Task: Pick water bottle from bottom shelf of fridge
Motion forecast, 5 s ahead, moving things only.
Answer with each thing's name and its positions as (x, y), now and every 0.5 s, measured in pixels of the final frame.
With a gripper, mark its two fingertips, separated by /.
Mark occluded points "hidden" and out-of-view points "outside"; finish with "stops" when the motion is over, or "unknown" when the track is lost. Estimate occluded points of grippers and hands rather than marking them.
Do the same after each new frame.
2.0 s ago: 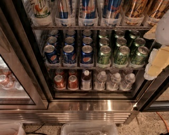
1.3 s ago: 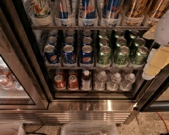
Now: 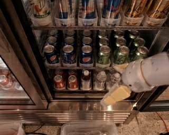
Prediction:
robot gripper: (102, 104)/(114, 67) (99, 104)/(112, 69) (96, 105)/(111, 71) (95, 104)/(113, 72) (97, 100)/(122, 73) (100, 98)/(128, 74) (101, 99)/(130, 76) (102, 100)/(130, 78) (101, 98)/(130, 79) (101, 96)/(129, 81) (100, 94)/(128, 82)

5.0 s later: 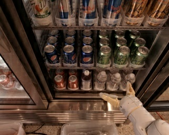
robot gripper: (100, 94)/(128, 82) (103, 97)/(131, 85) (106, 99)/(133, 87) (109, 100)/(136, 89) (111, 100)/(138, 90) (112, 99)/(140, 90) (114, 98)/(142, 89) (114, 98)/(142, 89) (115, 97)/(143, 90) (113, 98)/(141, 92) (113, 97)/(141, 91)

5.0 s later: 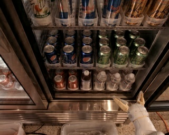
robot gripper: (113, 97)/(141, 91) (114, 96)/(142, 91) (116, 93)/(138, 89) (120, 92)/(134, 89) (116, 94)/(139, 89) (114, 95)/(142, 90) (116, 94)/(139, 89) (117, 93)/(138, 89) (120, 91)/(134, 89) (119, 90)/(132, 88) (116, 90)/(134, 86)

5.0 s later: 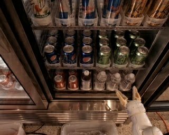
robot gripper: (116, 90)/(134, 86) (119, 87)/(135, 85) (120, 84)/(135, 83) (120, 81)/(135, 80) (120, 78)/(135, 77) (121, 77)/(134, 77) (121, 77)/(134, 77) (122, 77)/(134, 77) (122, 77)/(135, 77) (123, 77)/(136, 76) (123, 79)/(137, 76)

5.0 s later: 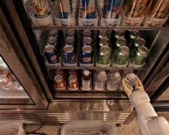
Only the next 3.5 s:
clear plastic water bottle: (129, 82) (127, 84) (125, 86) (125, 87) (125, 88) (123, 90) (122, 91) (121, 92)
robot gripper: (123, 79)/(137, 76) (120, 82)/(133, 78) (119, 85)/(131, 79) (119, 88)/(130, 79) (118, 90)/(130, 80) (116, 94)/(126, 81) (114, 96)/(123, 82) (113, 99)/(121, 83)

